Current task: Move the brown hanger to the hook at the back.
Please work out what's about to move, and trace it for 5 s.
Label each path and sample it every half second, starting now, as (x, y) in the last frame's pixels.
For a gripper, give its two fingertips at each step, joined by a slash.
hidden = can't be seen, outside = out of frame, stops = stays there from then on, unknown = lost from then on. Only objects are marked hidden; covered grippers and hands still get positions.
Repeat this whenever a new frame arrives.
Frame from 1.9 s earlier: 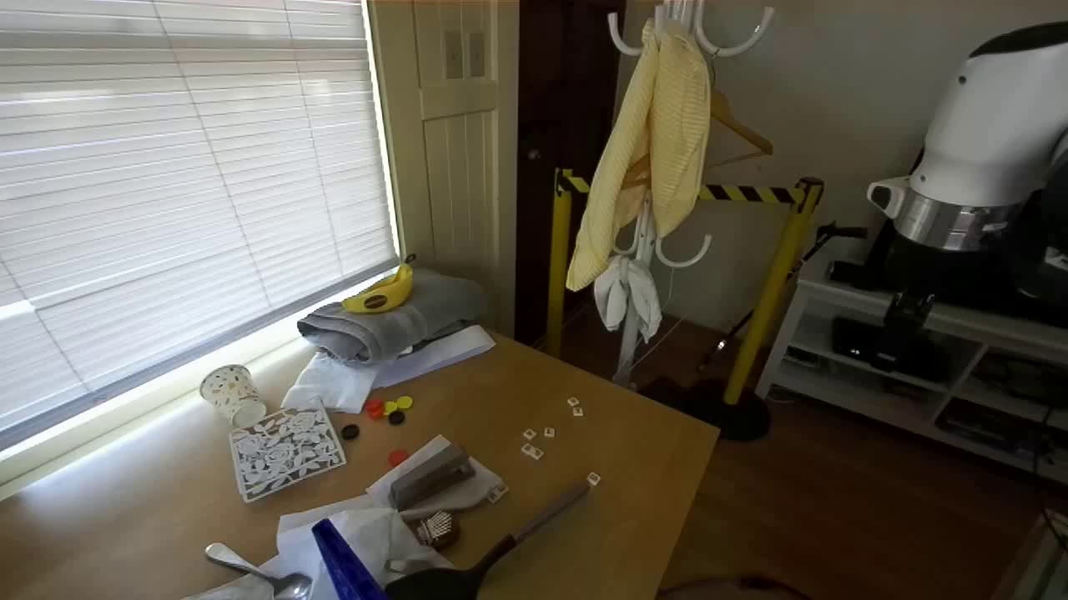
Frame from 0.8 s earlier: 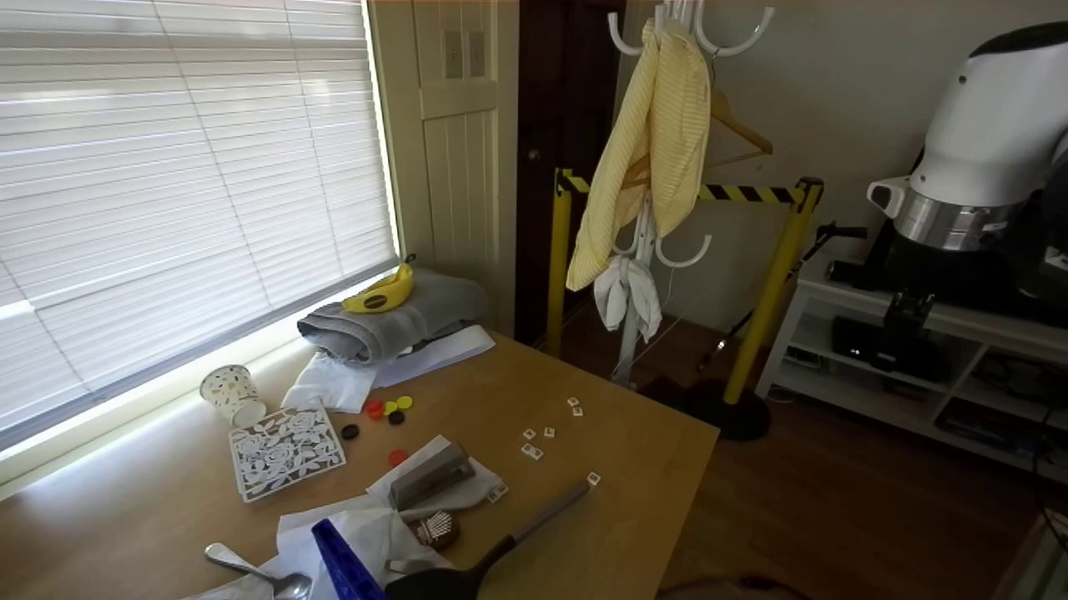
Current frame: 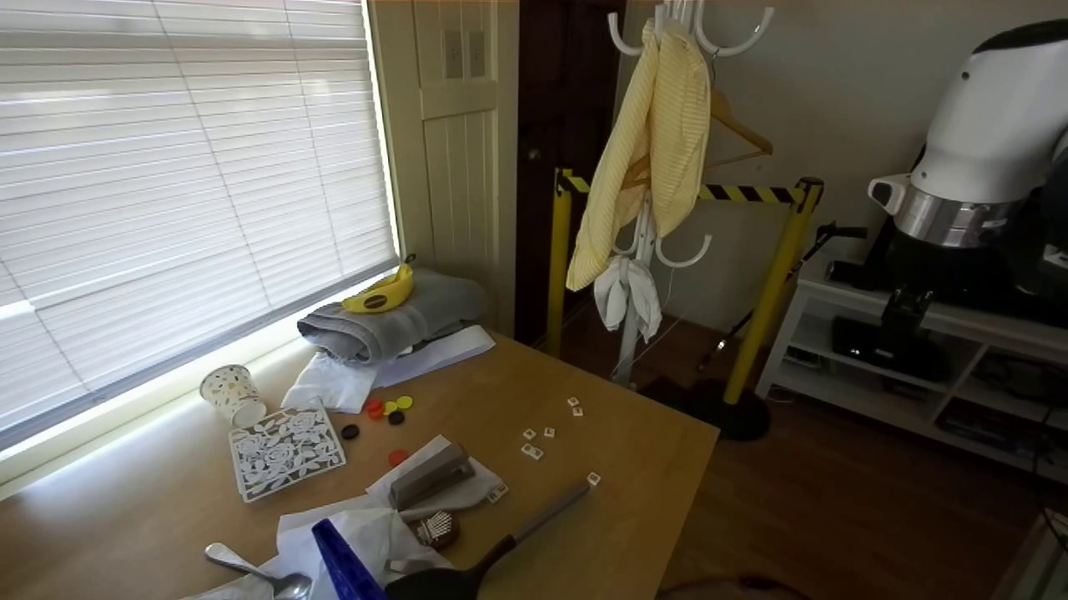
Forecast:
gripper: (896, 321)/(876, 360) (899, 277)/(893, 314) (919, 238)/(919, 268) (918, 260)/(921, 290) (917, 211)/(909, 235) (924, 131)/(907, 148) (920, 100)/(894, 111) (920, 99)/(894, 110) (929, 91)/(897, 97) (971, 68)/(948, 67) (986, 63)/(976, 66)

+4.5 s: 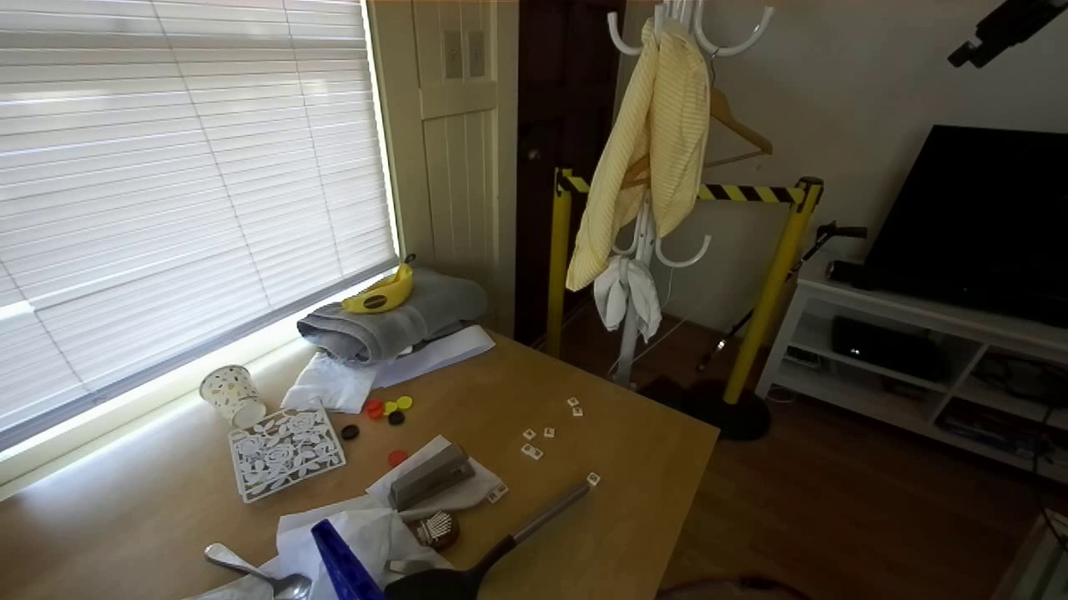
gripper: (974, 67)/(952, 66) (986, 64)/(976, 66) (976, 64)/(970, 67) (899, 69)/(908, 75) (850, 86)/(877, 93) (844, 87)/(872, 95) (818, 75)/(842, 91) (782, 93)/(800, 109) (775, 98)/(793, 115) (749, 121)/(771, 139) (743, 131)/(760, 147)

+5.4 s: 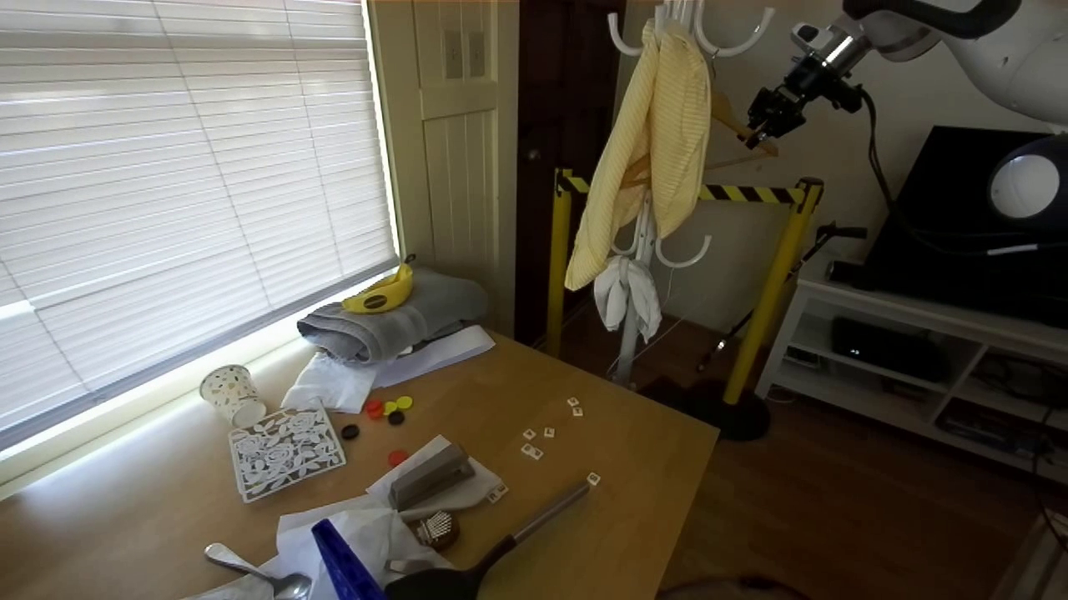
brown wooden hanger: (698, 133) (705, 116) (733, 114) (780, 128) (791, 140) (759, 141) (728, 142) (719, 145) (709, 147) (707, 140) (704, 134)
gripper: (742, 142)/(750, 149) (748, 126)/(752, 129) (767, 119)/(772, 121) (834, 118)/(839, 120) (869, 127)/(872, 128) (829, 116)/(829, 118) (769, 138)/(768, 140) (758, 141)/(758, 143) (749, 140)/(749, 143) (742, 128)/(741, 131) (736, 128)/(735, 131)

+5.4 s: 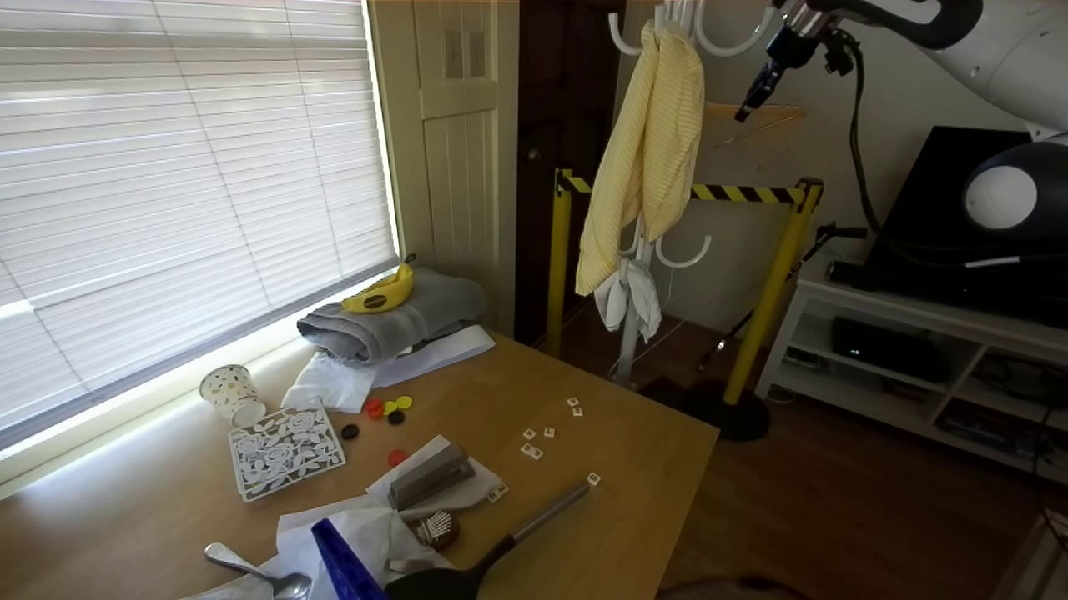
brown wooden hanger: (703, 128) (703, 115) (706, 104) (712, 101) (717, 107) (720, 104) (721, 93) (721, 99) (717, 111) (668, 129) (676, 128)
gripper: (742, 118)/(741, 121) (742, 106)/(741, 109) (750, 82)/(748, 85) (754, 77)/(752, 80) (761, 82)/(760, 84) (764, 82)/(763, 84) (770, 70)/(769, 73) (773, 72)/(773, 75) (772, 99)/(772, 101) (766, 113)/(767, 119) (782, 111)/(786, 119)

